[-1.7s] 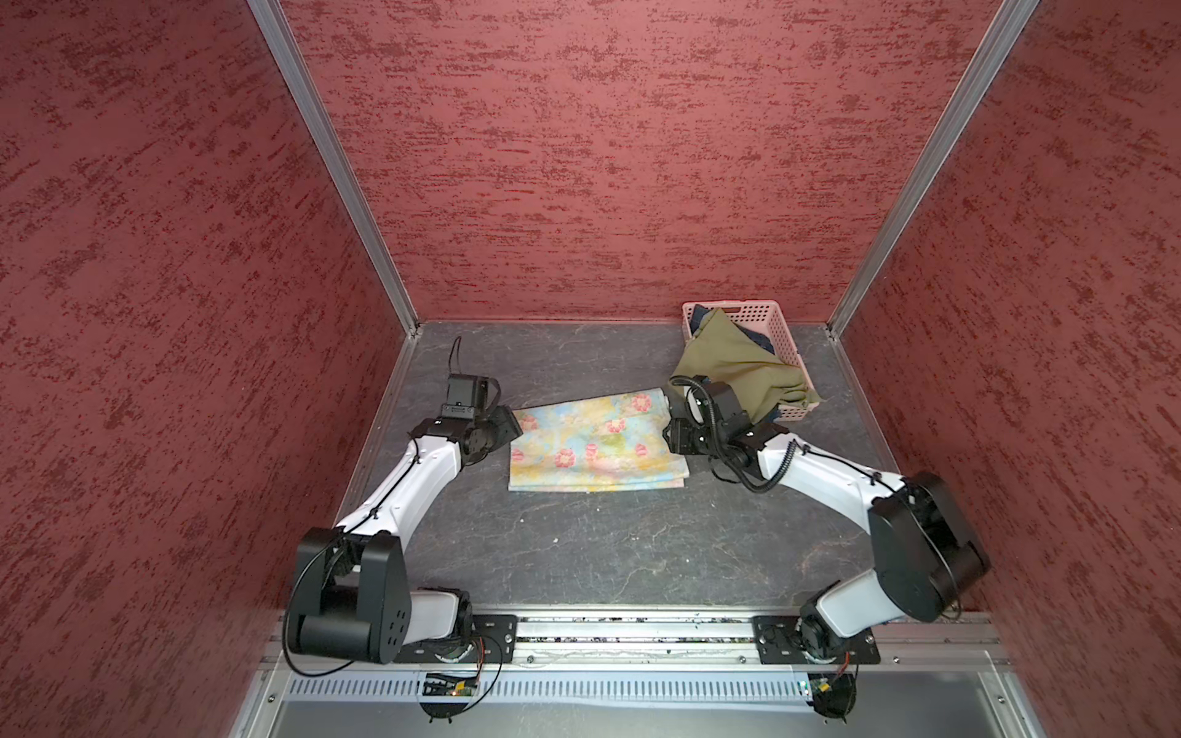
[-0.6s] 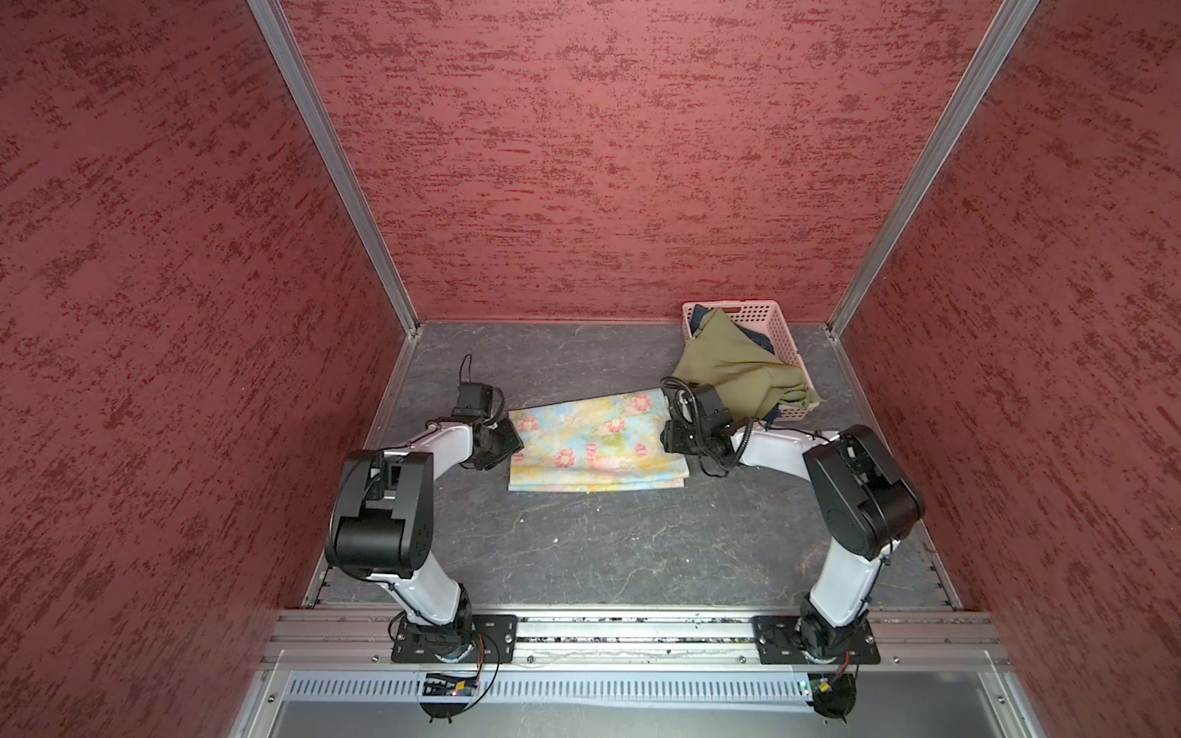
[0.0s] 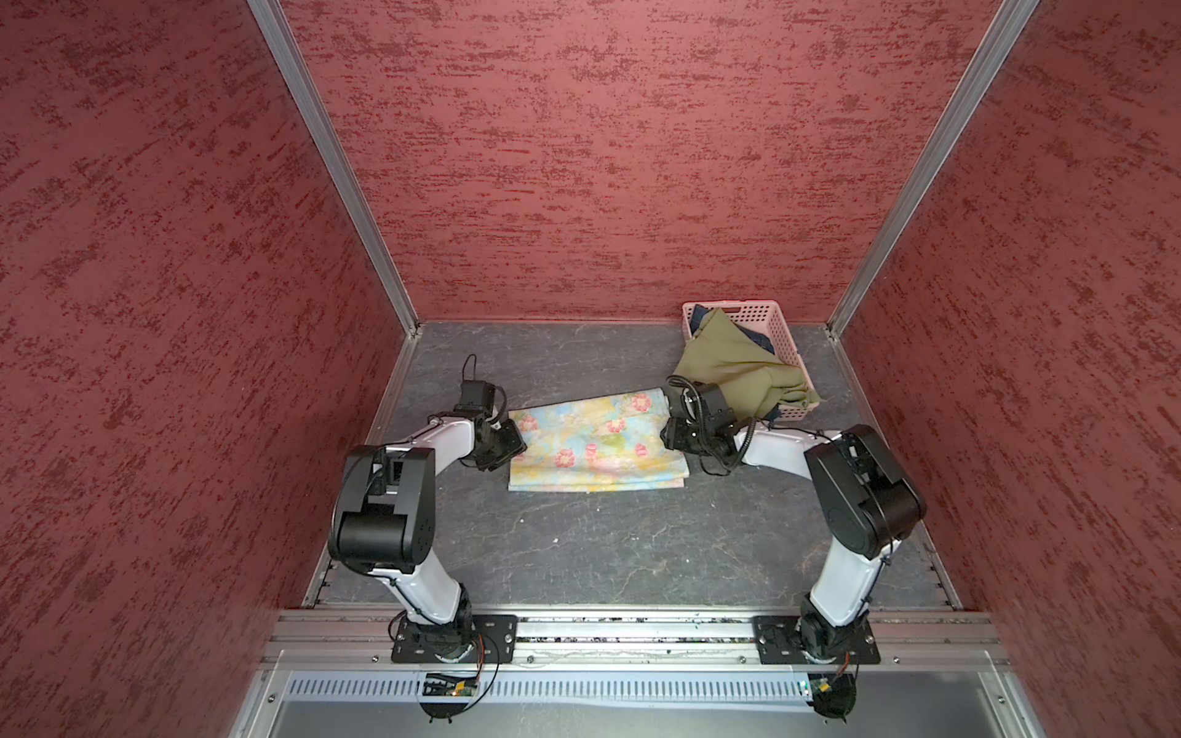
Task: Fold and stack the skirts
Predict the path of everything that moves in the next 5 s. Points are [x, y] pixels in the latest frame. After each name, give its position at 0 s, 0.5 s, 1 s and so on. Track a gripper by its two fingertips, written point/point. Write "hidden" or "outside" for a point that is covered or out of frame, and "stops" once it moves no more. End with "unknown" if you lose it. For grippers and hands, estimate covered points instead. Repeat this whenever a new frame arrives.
pastel floral skirt: [598, 445] [600, 445] [600, 444] [594, 439] [601, 439] [616, 446] [619, 453] stops
robot's left gripper: [510, 458]/[526, 449] [523, 457]/[524, 457] [518, 448]/[519, 448] [513, 437]/[514, 437] [542, 405]/[542, 405] [616, 414]/[617, 414] [639, 428]/[640, 429] [651, 439]/[651, 439] [642, 447]/[643, 447] [642, 443]/[659, 443] [618, 411]/[656, 405]
robot's right gripper: [661, 436]/[681, 440] [660, 437]/[681, 442] [661, 439]/[681, 444] [657, 440]/[677, 446] [651, 442]/[665, 448] [646, 442]/[657, 448] [645, 445]/[655, 451] [645, 445]/[654, 451] [654, 450]/[667, 459] [676, 457]/[692, 468] [684, 447]/[705, 455]

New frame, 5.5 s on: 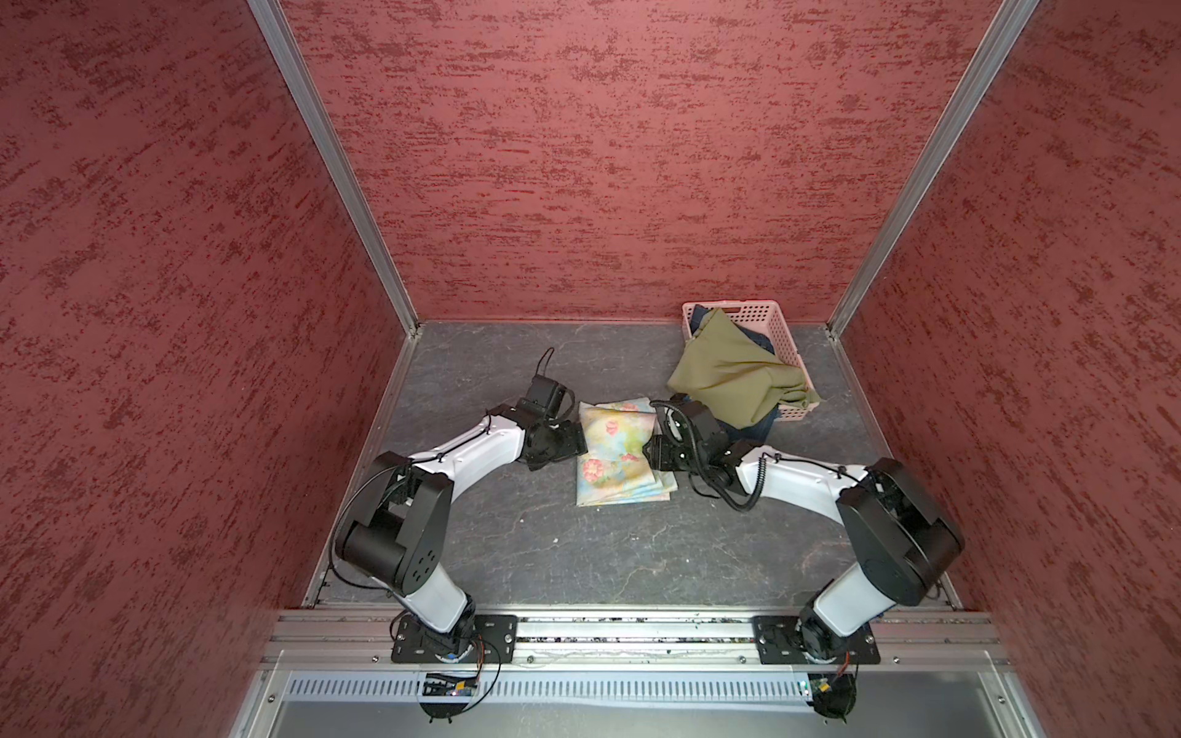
pastel floral skirt: [624, 456] [624, 456] [625, 454] [626, 448] [620, 434] [540, 392] [481, 362] [463, 348] [457, 344] stops
robot's left gripper: [553, 457]/[586, 447] [566, 450]/[595, 441] [577, 421]/[596, 415] [591, 418]/[596, 417] [584, 402]/[585, 402] [508, 369]/[509, 367] [431, 370]/[431, 368] [425, 366]/[424, 364] [415, 369]/[414, 367] [422, 385]/[418, 348] [429, 415]/[428, 376]
robot's right gripper: [644, 449]/[667, 450] [648, 462]/[669, 462] [650, 462]/[670, 460] [651, 454]/[671, 453] [653, 448]/[678, 447] [655, 418]/[689, 414] [650, 411]/[684, 405] [646, 411]/[680, 405] [644, 411]/[677, 404] [649, 402]/[684, 397] [670, 400]/[708, 401]

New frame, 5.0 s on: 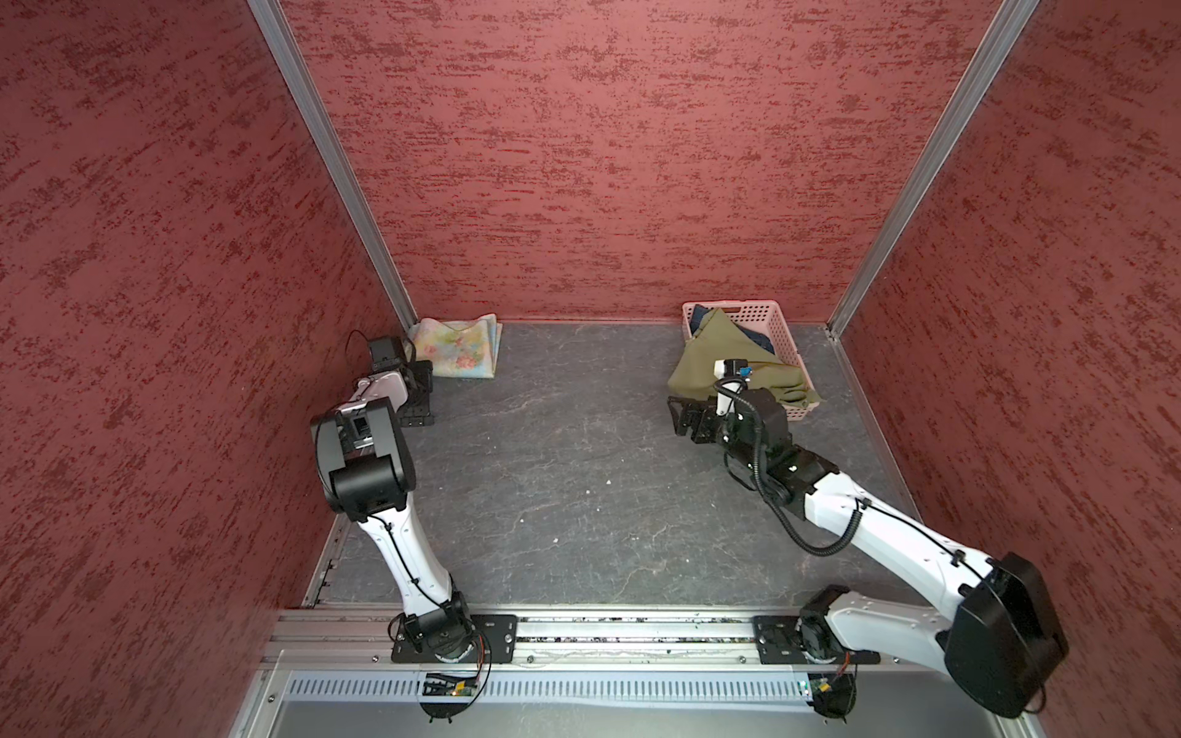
olive green skirt: [740, 371] [734, 370] [727, 369] [725, 369] [726, 361] [733, 341] [745, 310] [667, 330] [622, 397] [618, 426] [618, 426]
robot's left gripper: [429, 415]/[428, 376] [483, 424]/[500, 384] [594, 439]/[636, 439] [619, 423]/[660, 445] [604, 417]/[643, 440] [596, 423]/[636, 439] [559, 414]/[600, 415] [468, 400]/[511, 383] [464, 417]/[503, 394] [515, 433]/[551, 414] [541, 397]/[565, 379]
robot's right gripper: [670, 400]/[708, 401] [704, 378]/[742, 389] [739, 406]/[774, 423] [744, 419]/[768, 436] [751, 400]/[751, 401] [772, 301]/[773, 301] [774, 219]/[774, 219] [707, 193]/[707, 193] [648, 340]/[677, 345] [657, 374]/[690, 377] [650, 406]/[680, 409]

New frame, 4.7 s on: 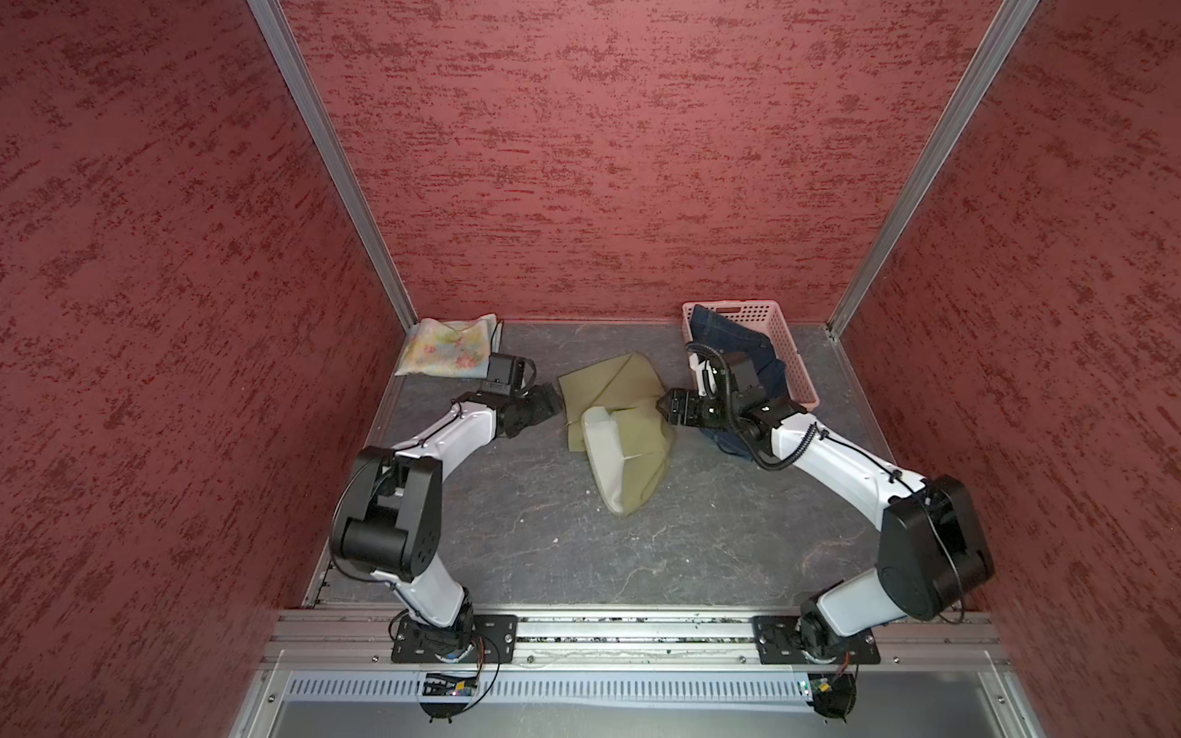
olive green skirt: [618, 426] [618, 426] [624, 426] [587, 409] [575, 395] [571, 393] [570, 397] [570, 399] [572, 397] [562, 389] [571, 379]
robot's left gripper: [529, 418]/[561, 401] [549, 386]/[568, 370] [571, 380]/[572, 379] [551, 334]/[552, 334] [538, 319]/[539, 319] [540, 318]/[541, 318] [543, 321]/[544, 321] [547, 323]/[548, 322] [548, 323]/[549, 323] [534, 313]/[535, 313] [492, 270]/[493, 270]
robot's right gripper: [656, 406]/[687, 409] [648, 407]/[677, 410] [645, 403]/[675, 406] [646, 395]/[676, 396] [630, 400]/[660, 396] [585, 469]/[614, 445] [578, 499]/[600, 471] [564, 501]/[584, 472] [552, 483]/[558, 474] [565, 463]/[566, 462] [660, 342]/[662, 341]

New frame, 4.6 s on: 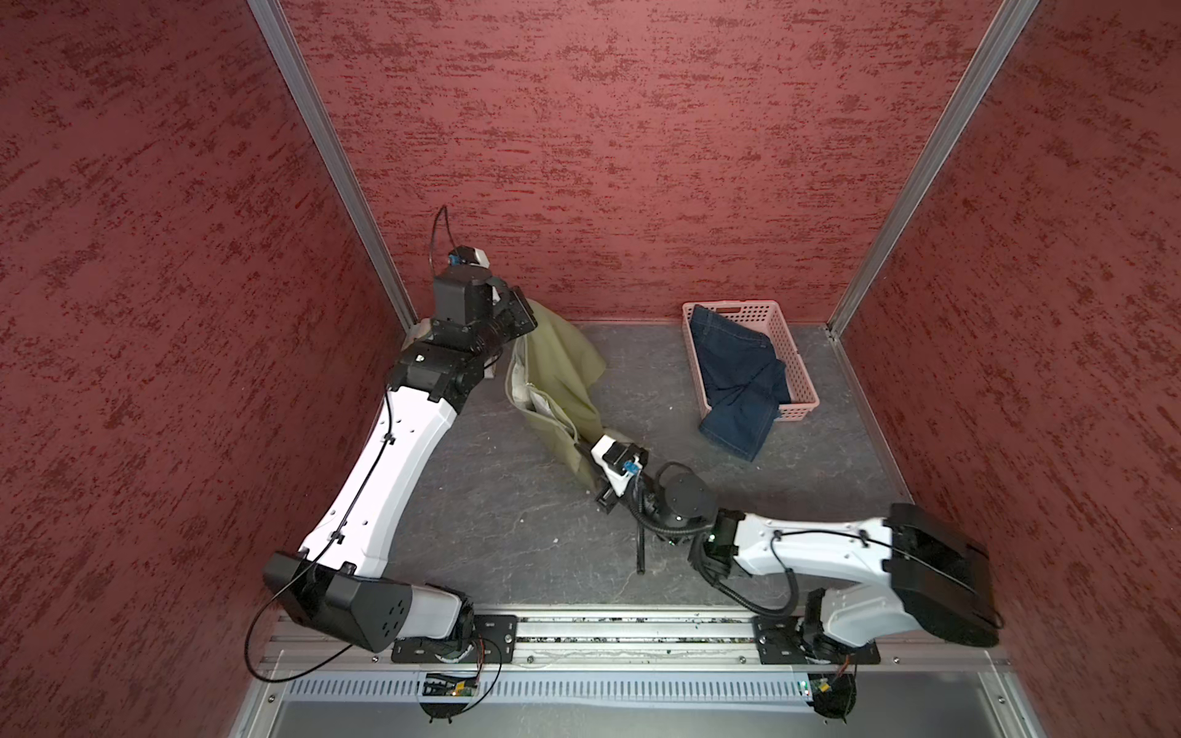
olive green skirt: [559, 387] [574, 377] [588, 367] [590, 437] [585, 472] stops
robot's left gripper: [522, 300]/[523, 299] [494, 267]/[494, 266] [509, 265]/[509, 264] [484, 458]/[485, 457] [433, 457]/[465, 424] [491, 446]/[531, 433] [488, 458]/[527, 446] [462, 472]/[491, 444] [526, 404]/[558, 391] [560, 407]/[592, 394] [514, 399]/[542, 378]
robot's right gripper: [578, 443]/[579, 442] [669, 323]/[671, 322] [662, 302]/[663, 301] [629, 491]/[630, 489] [636, 472]/[660, 449] [656, 455]/[683, 463] [672, 465]/[697, 480] [668, 462]/[692, 477] [668, 456]/[691, 471] stops

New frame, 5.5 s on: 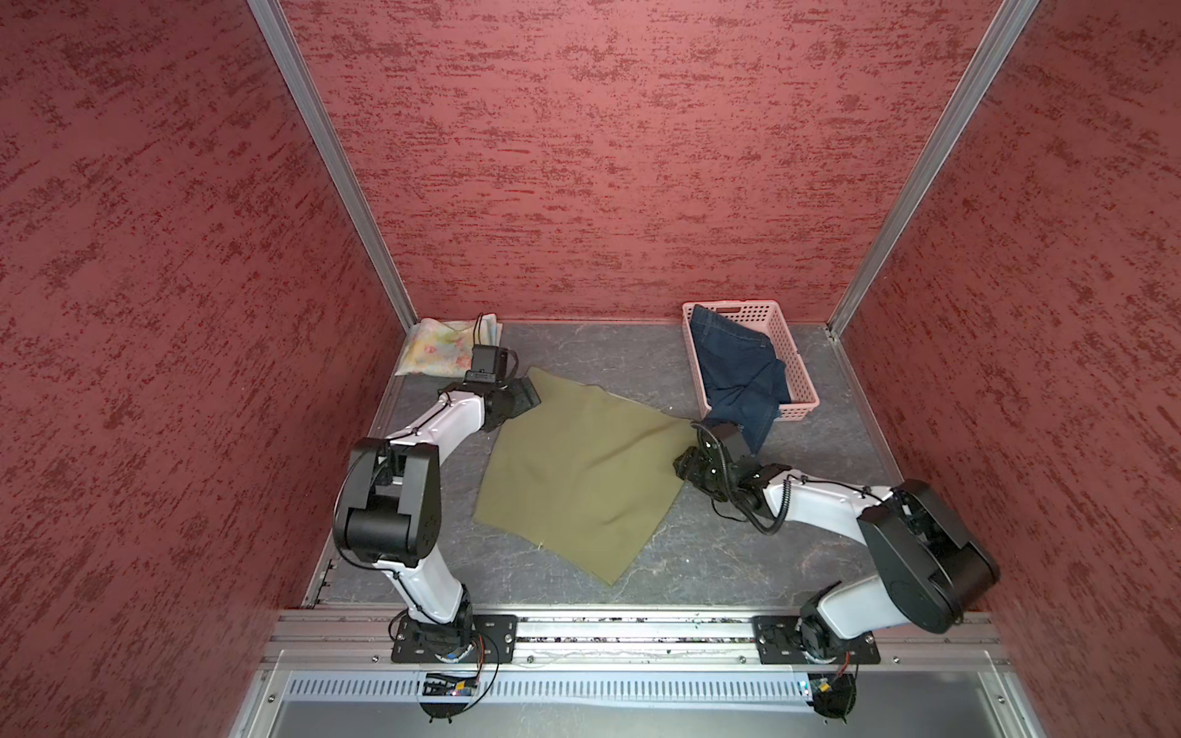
olive green skirt: [583, 470] [581, 468] [579, 463] [580, 447] [591, 434] [592, 436] [584, 444] stops
robot's left gripper: [502, 415]/[534, 397] [496, 445]/[532, 432] [483, 444]/[518, 425] [476, 465]/[512, 444] [477, 466]/[511, 447] [504, 451]/[506, 450] [493, 481]/[494, 481] [471, 486]/[492, 466] [472, 483]/[492, 466] [476, 478]/[490, 466] [496, 464]/[497, 464]
robot's right gripper: [676, 464]/[698, 478] [673, 471]/[679, 478] [666, 459]/[667, 459] [665, 414]/[666, 414] [657, 402]/[672, 407] [658, 408]/[673, 412] [666, 421]/[689, 425] [648, 439]/[671, 442] [645, 427]/[666, 431] [648, 424]/[656, 426] [651, 412]/[651, 412]

